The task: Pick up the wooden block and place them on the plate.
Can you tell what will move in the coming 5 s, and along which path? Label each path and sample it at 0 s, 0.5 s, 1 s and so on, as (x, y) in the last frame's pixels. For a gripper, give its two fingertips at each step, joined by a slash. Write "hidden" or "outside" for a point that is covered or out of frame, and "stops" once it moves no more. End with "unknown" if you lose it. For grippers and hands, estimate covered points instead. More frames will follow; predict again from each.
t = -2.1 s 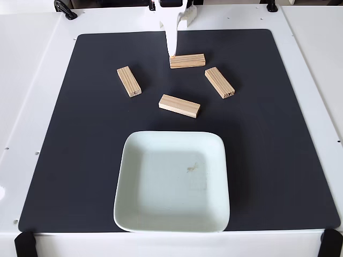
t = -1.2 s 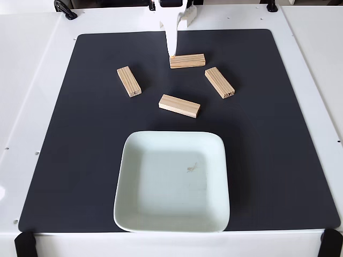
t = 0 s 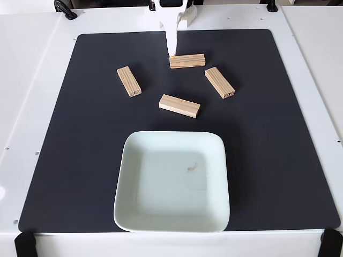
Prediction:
gripper: (173, 61)/(173, 61) (172, 48)/(172, 48) (177, 24)/(177, 24) (184, 18)/(184, 18) (185, 57)/(185, 57) (188, 55)/(188, 55) (190, 41)/(190, 41) (204, 37)/(204, 37) (207, 42)/(207, 42) (200, 45)/(200, 45) (174, 57)/(174, 57)

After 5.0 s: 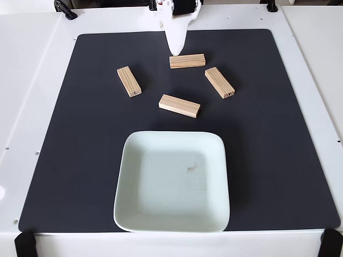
gripper: (174, 57)/(174, 57) (166, 52)/(166, 52) (180, 47)/(180, 47) (194, 46)/(194, 46) (182, 49)/(182, 49) (182, 70)/(180, 78) (177, 94)/(171, 104) (173, 103)/(166, 113) (180, 82)/(174, 93) (183, 85)/(175, 101) (181, 96)/(172, 113)

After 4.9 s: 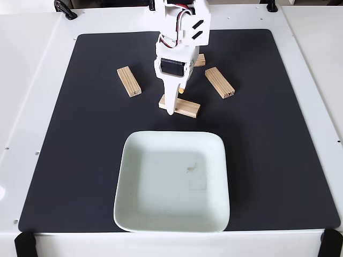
wooden block: (180, 106) (180, 106) (180, 106) (187, 82) (194, 63) (181, 128) (181, 172) (176, 176) (167, 181) (166, 190) (167, 195)
gripper: (181, 95)/(173, 112) (178, 103)/(169, 120) (178, 104)/(175, 110) (187, 85)/(186, 90) (183, 56)/(184, 56) (173, 126)/(174, 128) (175, 170)/(175, 174) (170, 174)/(170, 177) (161, 180)/(160, 184) (158, 180)/(151, 196) (164, 161)/(163, 165)

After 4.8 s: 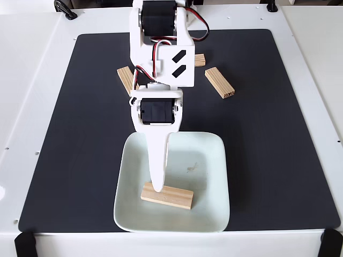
gripper: (162, 176)/(158, 188) (169, 114)/(169, 114) (182, 51)/(182, 51) (213, 32)/(213, 32) (208, 53)/(208, 53) (207, 57)/(207, 57) (201, 39)/(201, 39) (190, 41)/(190, 41) (188, 60)/(188, 60) (190, 62)/(190, 62) (198, 53)/(198, 53)

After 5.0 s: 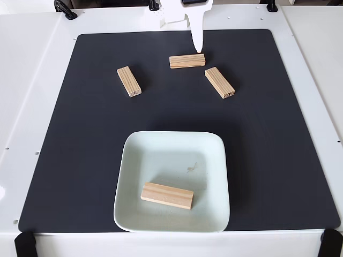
wooden block: (220, 82) (220, 82) (220, 82) (220, 82) (220, 82) (220, 82) (220, 82) (219, 83) (216, 84) (221, 59) (209, 61)
gripper: (198, 53)/(198, 53) (191, 60)/(191, 60) (200, 67)/(200, 67) (206, 83)/(221, 81) (205, 79)/(222, 76) (207, 74)/(231, 71) (206, 81)/(229, 78) (206, 85)/(225, 82) (206, 86)/(214, 84) (214, 61)/(222, 59) (209, 44)/(217, 43)

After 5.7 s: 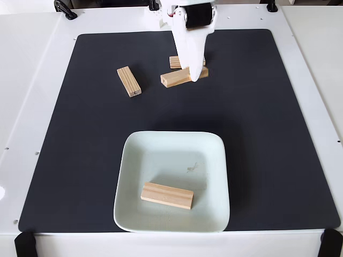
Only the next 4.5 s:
wooden block: (184, 76) (190, 120) (159, 157) (166, 163) (173, 168) (180, 173) stops
gripper: (187, 78)/(190, 81) (196, 116)/(197, 119) (172, 153)/(170, 157) (169, 168)/(167, 171) (186, 170)/(186, 174) (189, 170)/(188, 175) (184, 170)/(179, 193) (181, 101)/(178, 104) (177, 48)/(176, 48) (185, 46)/(185, 46)

